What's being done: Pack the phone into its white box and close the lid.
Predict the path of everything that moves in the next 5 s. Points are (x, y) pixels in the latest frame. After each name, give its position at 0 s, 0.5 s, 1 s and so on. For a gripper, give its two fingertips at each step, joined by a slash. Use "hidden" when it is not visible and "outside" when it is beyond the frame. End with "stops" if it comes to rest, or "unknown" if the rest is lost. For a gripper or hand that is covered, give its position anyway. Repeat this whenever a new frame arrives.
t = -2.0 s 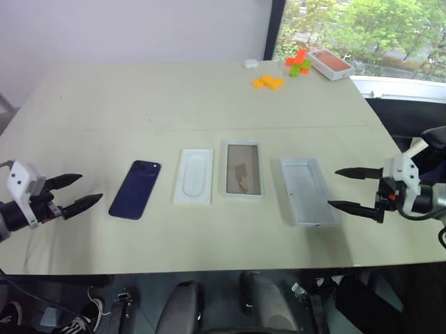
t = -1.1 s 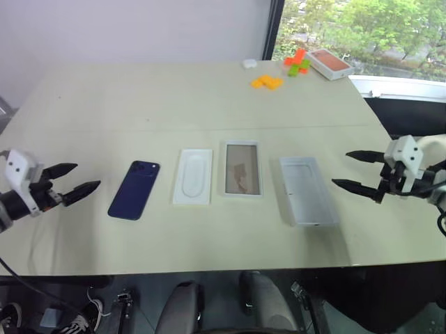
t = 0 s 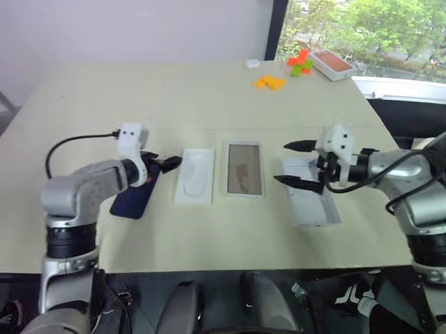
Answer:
white moulded insert tray: (194, 176) (194, 176) (198, 177) (193, 158) (213, 158) (234, 161) (251, 164) (246, 167) (239, 163) stops
left gripper: (159, 155)/(182, 159) (174, 171)/(190, 168) (187, 180)/(190, 173) (181, 158)/(184, 155) (201, 156)/(204, 153) (222, 159)/(225, 155) (239, 161)/(242, 157) (234, 164)/(237, 161) (235, 163)/(246, 156) (235, 162)/(253, 153) (235, 158)/(250, 151)
right gripper: (283, 146)/(273, 177) (277, 138)/(266, 168) (276, 137)/(264, 168) (277, 135)/(264, 167) (280, 140)/(269, 172) (287, 146)/(277, 178) (293, 151)/(284, 182) (293, 148)/(283, 180) (294, 146)/(283, 178) (291, 147)/(281, 179) (286, 142)/(275, 173)

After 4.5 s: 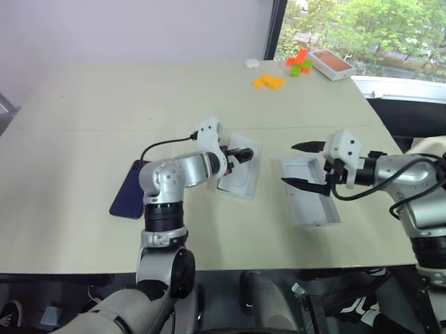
left gripper: (236, 161)/(253, 152) (235, 158)/(250, 151) (235, 155)/(247, 150) (240, 164)/(243, 162) (240, 174)/(242, 172) (241, 169)/(244, 167) (229, 152)/(232, 153) (177, 163)/(181, 166) (161, 151)/(172, 168) (151, 149)/(166, 174) (150, 151)/(165, 177)
right gripper: (291, 147)/(281, 179) (286, 142)/(275, 173) (281, 137)/(269, 168) (281, 137)/(269, 168) (283, 138)/(270, 169) (286, 137)/(272, 167) (284, 133)/(269, 164) (257, 152)/(246, 181) (244, 159)/(234, 188) (231, 173)/(223, 201) (230, 182)/(223, 206)

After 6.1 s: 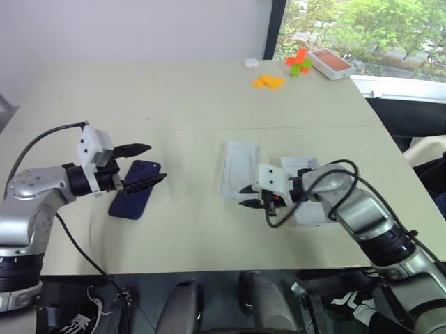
dark blue phone: (135, 190) (135, 190) (135, 190) (135, 190) (135, 190) (135, 190) (135, 190) (135, 190) (135, 190) (139, 191) (159, 196)
white moulded insert tray: (240, 170) (240, 170) (239, 170) (238, 170) (245, 179) stops
white box base with brown interior: (240, 171) (240, 171) (239, 171) (238, 172) (245, 180) stops
left gripper: (152, 147)/(167, 174) (153, 148)/(168, 175) (153, 149)/(168, 176) (154, 149)/(169, 176) (154, 150)/(169, 177) (156, 149)/(171, 176) (149, 148)/(166, 172) (112, 142)/(134, 156) (101, 169)/(118, 171) (126, 183)/(134, 179) (145, 190)/(153, 186)
right gripper: (239, 192)/(238, 203) (239, 189)/(237, 208) (236, 183)/(233, 207) (238, 191)/(236, 200) (249, 200)/(249, 208) (246, 196)/(246, 207) (241, 175)/(240, 195) (220, 169)/(217, 182) (198, 174)/(197, 176) (181, 179)/(181, 181) (183, 184)/(183, 186)

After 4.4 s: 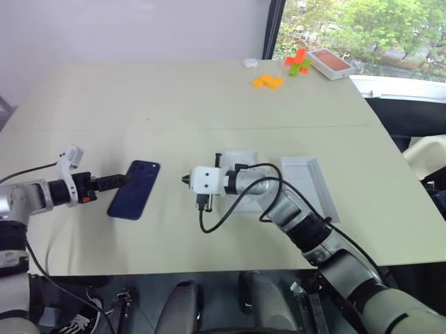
dark blue phone: (135, 190) (157, 195) (167, 202) (171, 203) (177, 203) (175, 197) (175, 200) (173, 198) (173, 197) (171, 199) (166, 198)
left gripper: (121, 182)/(130, 178) (143, 188)/(151, 184) (152, 198)/(159, 193) (156, 201)/(162, 196) (160, 202)/(166, 194) (160, 191)/(167, 183) (161, 196)/(171, 186) (162, 196)/(180, 186) (165, 197)/(186, 186) (165, 202)/(173, 197) (163, 199)/(167, 196)
right gripper: (182, 178)/(181, 180) (180, 181)/(180, 183) (191, 195)/(192, 198) (188, 199)/(189, 202) (192, 195)/(193, 198) (192, 195)/(192, 198) (192, 195)/(192, 198) (190, 195)/(191, 198) (188, 196)/(189, 198) (187, 198)/(188, 200) (200, 162)/(196, 180)

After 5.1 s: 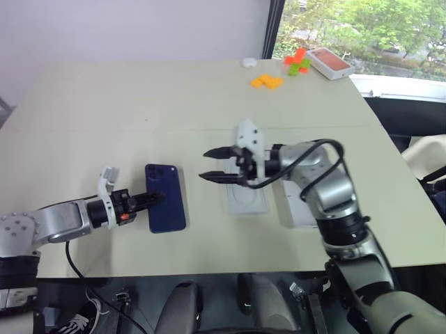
dark blue phone: (165, 198) (213, 166) (235, 173) (247, 181) stops
left gripper: (162, 198)/(166, 196) (209, 167)/(213, 164) (233, 174)/(237, 171) (241, 181)/(245, 178) (235, 180)/(254, 167) (231, 180)/(247, 174) (226, 176)/(239, 171) (220, 175)/(227, 172) (224, 179)/(228, 176) (221, 182)/(226, 181) (207, 162)/(220, 168)
right gripper: (203, 154)/(198, 175) (279, 172)/(277, 203) (291, 171)/(289, 203) (292, 166)/(288, 198) (288, 165)/(283, 197) (284, 161)/(279, 192) (279, 156)/(273, 186) (271, 148)/(263, 175) (247, 171)/(247, 175) (252, 185)/(250, 190) (262, 159)/(253, 175)

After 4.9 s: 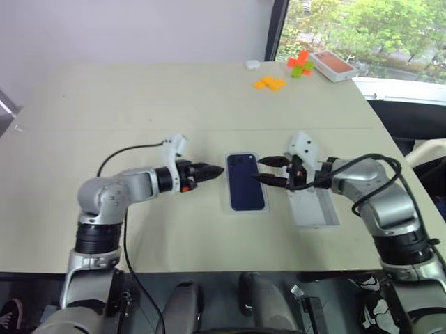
white box lid: (309, 191) (309, 191) (309, 191) (309, 191) (310, 191) (311, 191) (300, 175) (257, 112) (227, 120) (216, 147) (209, 168)
left gripper: (211, 166)/(224, 169) (188, 148)/(203, 164) (179, 153)/(191, 180) (182, 155)/(194, 182) (184, 155)/(197, 182) (186, 155)/(199, 182) (184, 152)/(199, 177) (180, 146)/(195, 168) (172, 141)/(186, 157) (178, 154)/(186, 162) (188, 166)/(190, 168)
right gripper: (256, 161)/(251, 175) (283, 154)/(263, 173) (305, 167)/(279, 178) (297, 178)/(272, 185) (293, 185)/(277, 190) (289, 193)/(283, 194) (280, 178)/(277, 179) (253, 103)/(249, 101) (228, 109)/(225, 107) (216, 138)/(213, 135) (208, 161)/(206, 159)

